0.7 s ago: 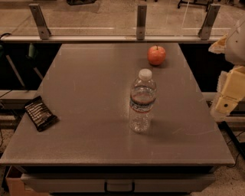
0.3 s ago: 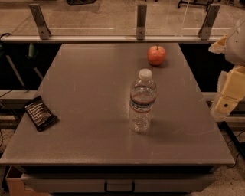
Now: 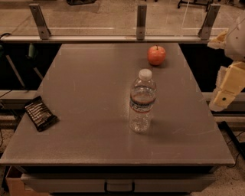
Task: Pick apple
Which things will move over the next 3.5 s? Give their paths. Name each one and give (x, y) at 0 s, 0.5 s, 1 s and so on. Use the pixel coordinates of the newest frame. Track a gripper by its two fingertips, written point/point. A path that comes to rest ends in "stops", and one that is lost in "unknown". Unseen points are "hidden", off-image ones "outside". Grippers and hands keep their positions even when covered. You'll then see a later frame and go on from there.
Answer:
red apple: (157, 56) (157, 56) (157, 56) (157, 56) (157, 56) (157, 55) (161, 50) (163, 45)
robot gripper: (214, 108)/(209, 45) (200, 84)/(202, 30) (182, 68)/(191, 23) (165, 59)/(179, 26) (156, 60)/(169, 38) (152, 61)/(161, 46) (155, 56)/(162, 42) (158, 52)/(165, 38)

